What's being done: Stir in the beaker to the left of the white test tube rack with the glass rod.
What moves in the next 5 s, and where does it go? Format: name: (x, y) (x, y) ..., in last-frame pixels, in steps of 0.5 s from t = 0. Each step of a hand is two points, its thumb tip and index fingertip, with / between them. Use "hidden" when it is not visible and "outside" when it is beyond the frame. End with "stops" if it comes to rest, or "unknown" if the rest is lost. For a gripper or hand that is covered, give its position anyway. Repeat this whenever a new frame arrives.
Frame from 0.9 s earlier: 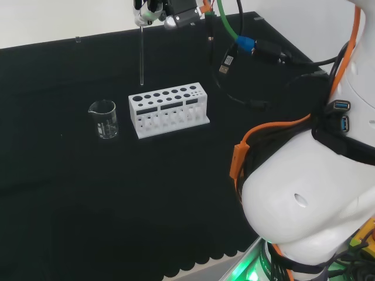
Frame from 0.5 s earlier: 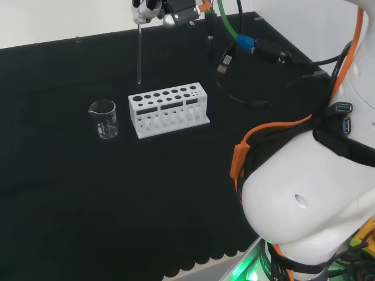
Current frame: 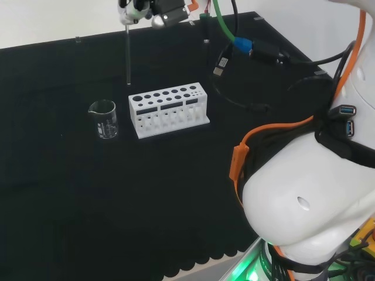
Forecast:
glass stirring rod: (128, 47) (110, 54) (96, 70) (85, 74) (84, 73) (98, 68) (112, 62) (116, 60) (106, 63) (103, 70) (102, 79)
five-fingered robot hand: (130, 20)/(124, 22) (112, 26)/(106, 28) (97, 43)/(91, 45) (86, 47)/(80, 50) (85, 46)/(79, 48) (99, 41)/(93, 43) (113, 36)/(107, 39) (117, 34)/(111, 36) (107, 36)/(101, 38) (104, 44)/(98, 46) (103, 53)/(97, 55)

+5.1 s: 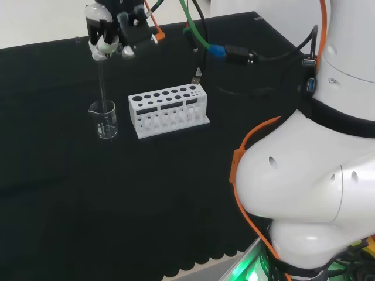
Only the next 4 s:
glass stirring rod: (102, 81) (94, 92) (91, 83) (104, 81) (111, 92) (100, 98) (94, 96) (110, 88) (114, 86)
five-fingered robot hand: (103, 54)/(97, 57) (93, 67)/(87, 69) (88, 57)/(81, 60) (105, 55)/(100, 57) (114, 68)/(108, 70) (102, 74)/(96, 76) (94, 71)/(87, 73) (112, 62)/(107, 64) (120, 60)/(114, 63)

